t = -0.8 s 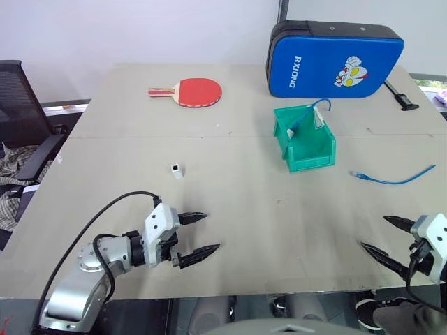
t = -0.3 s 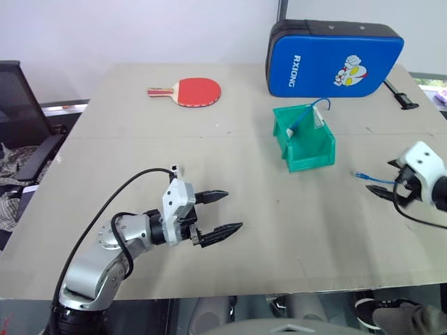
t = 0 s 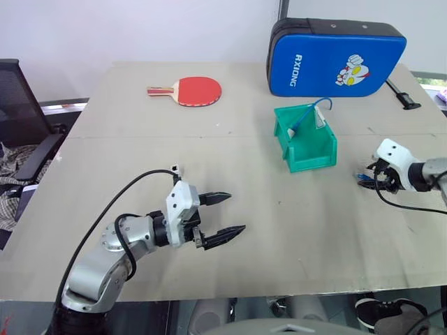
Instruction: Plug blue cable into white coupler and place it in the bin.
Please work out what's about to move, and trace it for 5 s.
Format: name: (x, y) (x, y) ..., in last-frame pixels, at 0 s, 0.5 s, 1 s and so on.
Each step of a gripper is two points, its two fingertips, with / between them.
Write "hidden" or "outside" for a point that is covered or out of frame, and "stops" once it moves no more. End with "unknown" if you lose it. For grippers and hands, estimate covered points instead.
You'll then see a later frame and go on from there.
blue network cable: (394, 180) (356, 187) (306, 191) (303, 191) (308, 195) (313, 190) (318, 184) (317, 182) (317, 180) (321, 181) (318, 171)
small white coupler: (177, 171) (177, 171) (177, 171) (177, 171) (177, 171) hidden hidden hidden (177, 171) (186, 176) (232, 192)
left gripper: (232, 195)/(246, 226) (226, 193)/(242, 223) (230, 189)/(243, 218) (267, 181)/(275, 209) (271, 200)/(273, 208) (274, 200)/(274, 203) (276, 196)/(276, 198) (235, 181)/(243, 193) (181, 172)/(196, 182) (191, 173)/(199, 181) (243, 192)/(245, 200)
right gripper: (366, 167)/(357, 183) (321, 185)/(320, 191) (273, 185)/(272, 216) (330, 200)/(314, 236) (322, 200)/(300, 226) (304, 196)/(289, 211) (283, 190)/(279, 196) (281, 188)/(278, 192) (281, 186)/(279, 190) (285, 188)/(281, 192) (278, 186)/(275, 192)

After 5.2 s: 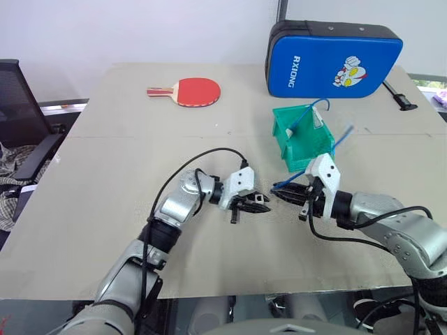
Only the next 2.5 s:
blue network cable: (314, 163) (303, 161) (289, 157) (291, 138) (348, 100) (372, 87)
small white coupler: (259, 199) (262, 199) (261, 200) (270, 181) (298, 133) (312, 117)
left gripper: (270, 200)/(271, 209) (270, 201)/(273, 210) (269, 201)/(272, 211) (259, 195)/(263, 207) (235, 181)/(246, 199) (226, 172)/(241, 193)
right gripper: (273, 184)/(270, 191) (266, 190)/(265, 197) (264, 192)/(262, 199) (273, 171)/(272, 177) (307, 122)/(308, 127) (321, 106)/(323, 110)

